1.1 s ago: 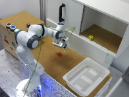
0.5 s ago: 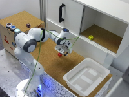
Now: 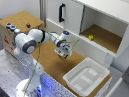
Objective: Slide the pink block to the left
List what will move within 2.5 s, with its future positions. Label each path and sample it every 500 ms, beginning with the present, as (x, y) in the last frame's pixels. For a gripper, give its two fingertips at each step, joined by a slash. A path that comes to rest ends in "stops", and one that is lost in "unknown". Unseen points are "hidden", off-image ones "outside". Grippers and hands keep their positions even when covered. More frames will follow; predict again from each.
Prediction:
pinkish red block: (60, 55) (60, 55) (58, 53) (55, 51) (52, 49) (49, 47)
gripper: (66, 55)/(62, 52) (64, 55)/(63, 54) (62, 53)/(62, 53) (59, 50)/(59, 50) (54, 48)/(54, 48) (51, 46)/(51, 46)

